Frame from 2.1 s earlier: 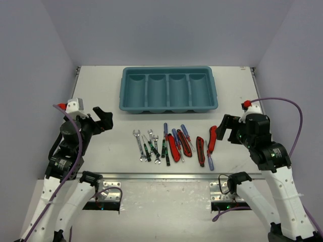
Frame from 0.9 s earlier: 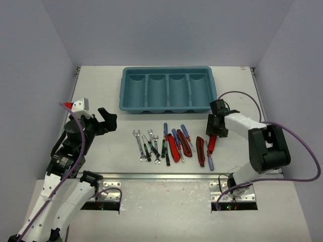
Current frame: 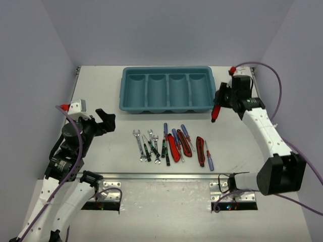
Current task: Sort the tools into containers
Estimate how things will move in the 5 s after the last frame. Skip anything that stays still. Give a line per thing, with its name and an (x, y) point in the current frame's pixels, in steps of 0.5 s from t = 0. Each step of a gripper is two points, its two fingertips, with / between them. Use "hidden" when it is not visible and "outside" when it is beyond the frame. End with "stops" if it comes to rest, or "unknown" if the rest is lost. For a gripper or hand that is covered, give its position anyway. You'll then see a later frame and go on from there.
red utility knife: (217, 107) (205, 84) (198, 92) stops
red and black utility knife: (200, 151) (200, 151) (200, 151) (200, 151) (200, 151) (200, 151) (201, 144) (202, 110) (199, 94) (203, 96) (203, 96)
robot's left gripper: (95, 118)/(114, 115) (97, 118)/(116, 116) (97, 118)/(116, 116) (101, 118)/(120, 117) (102, 118)/(121, 117) (104, 118)/(122, 118) (104, 118)/(122, 118) (105, 118)/(123, 118) stops
robot's right gripper: (216, 100)/(221, 101) (201, 76)/(208, 76) (195, 94)/(212, 93) (195, 152)/(206, 151) (195, 155)/(203, 155) (195, 156)/(201, 155) (200, 150)/(205, 149) (202, 101)/(207, 100) (195, 92)/(208, 89) (186, 139)/(193, 136) (182, 147)/(188, 144)

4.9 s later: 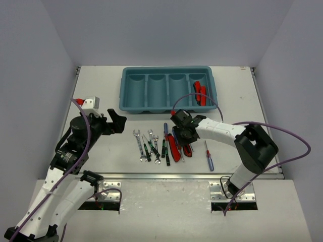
red and black utility knife: (185, 143) (185, 143) (185, 135) (192, 106) (196, 93) stops
red utility knife: (174, 148) (174, 148) (174, 148) (174, 148) (174, 148) (174, 148) (174, 148) (174, 148) (174, 144) (187, 99) (197, 92)
blue-handled screwdriver: (188, 137) (193, 136) (197, 134) stops
robot's right gripper: (182, 145)/(188, 143) (184, 147)/(188, 145) (185, 147)/(187, 146) (193, 108)/(195, 107) (194, 87)/(203, 85) (182, 117)/(189, 115) (172, 152)/(178, 150) (171, 155)/(178, 152) (172, 152)/(177, 150) (184, 109)/(190, 108) (194, 88)/(203, 86)

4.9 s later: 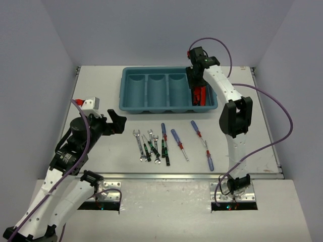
blue-handled screwdriver: (209, 156) (209, 156) (209, 156) (209, 154) (210, 149) (184, 139) (169, 143) (169, 140) (176, 106) (178, 93) (178, 94)
robot's left gripper: (107, 117)/(125, 118) (107, 117)/(125, 118) (108, 118)/(126, 118) (109, 118)/(127, 119) (109, 118)/(127, 119) (137, 120)/(149, 123) (168, 127)/(173, 131) (172, 125)/(172, 125) (175, 96)/(175, 96) (177, 74)/(177, 74) (166, 77)/(182, 78)
robot's right gripper: (194, 87)/(202, 86) (202, 105)/(213, 103) (209, 158)/(216, 157) (206, 158)/(209, 157) (209, 149)/(211, 149) (180, 138)/(181, 138) (167, 144)/(167, 143) (167, 144)/(167, 143) (186, 135)/(201, 131) (199, 141)/(217, 137) (196, 141)/(213, 138)

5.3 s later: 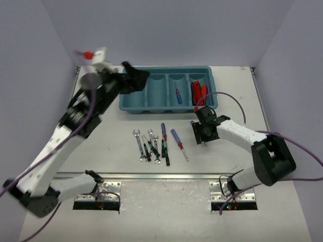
blue-handled screwdriver: (198, 133) (197, 134) (191, 138) (185, 141) (181, 143) (181, 130) (179, 115) (177, 100) (177, 95) stops
blue-handled screwdriver: (180, 144) (180, 144) (180, 144) (180, 144) (180, 144) (180, 144) (180, 144) (180, 144) (180, 144) (183, 142) (186, 144)
robot's left gripper: (131, 75)/(149, 74) (105, 118)/(122, 119) (138, 128)/(150, 132) (172, 127)/(176, 133) (183, 129)/(183, 130) (170, 77)/(172, 77) (177, 77)/(179, 77) (172, 71)/(188, 73) (138, 105)/(155, 107) (126, 125)/(143, 127) (141, 132)/(155, 134)
robot's right gripper: (199, 142)/(210, 139) (195, 134)/(197, 133) (194, 141)/(196, 141) (181, 148)/(181, 147) (179, 146)/(180, 145) (197, 135)/(214, 134) (201, 140)/(218, 138) (190, 145)/(205, 143) (179, 145)/(189, 141) (181, 146)/(185, 145) (188, 148)/(189, 148)

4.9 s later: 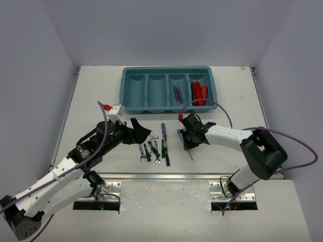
blue-handled screwdriver: (185, 145) (184, 141) (177, 139) (177, 112) (174, 87) (177, 90) stops
blue-handled screwdriver: (165, 137) (165, 137) (165, 137) (165, 137) (165, 137) (165, 137) (165, 137) (165, 137) (167, 135) (173, 133) (183, 137)
robot's left gripper: (135, 130)/(150, 132) (166, 131)/(174, 134) (179, 124)/(181, 124) (174, 80)/(177, 80) (174, 71)/(176, 71) (172, 75)/(185, 76) (140, 75)/(158, 74) (118, 119)/(135, 121) (118, 122)/(135, 125) stops
robot's right gripper: (186, 148)/(187, 148) (178, 143)/(179, 142) (175, 147)/(179, 142) (201, 122)/(220, 120) (198, 134)/(216, 130) (195, 135)/(212, 131) (177, 141)/(193, 138) (166, 137)/(174, 136) (164, 133)/(168, 132) (172, 132)/(174, 131) (183, 139)/(185, 139)

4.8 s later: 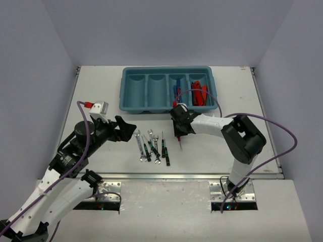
blue-handled screwdriver: (178, 135) (186, 127) (184, 99) (177, 90) stops
small black and green screwdriver: (167, 153) (167, 153) (167, 153) (167, 153) (167, 153) (167, 153) (167, 153) (166, 151) (166, 146) (165, 142) (164, 141)
robot's left gripper: (119, 123)/(135, 126) (117, 122)/(134, 125) (113, 121)/(130, 123) (113, 121)/(130, 123) (100, 119)/(120, 117) (100, 120)/(120, 119) (101, 120)/(121, 119) (102, 120)/(121, 119) (103, 120)/(122, 120) (145, 128)/(154, 133) (167, 134)/(168, 136)
robot's right gripper: (177, 134)/(179, 134) (186, 131)/(188, 131) (181, 80)/(183, 81) (181, 85)/(191, 85) (174, 137)/(190, 131) (168, 147)/(181, 144) (164, 155)/(169, 154) (167, 161)/(171, 159) (177, 159)/(178, 158) (173, 149)/(174, 149) (165, 153)/(166, 152)

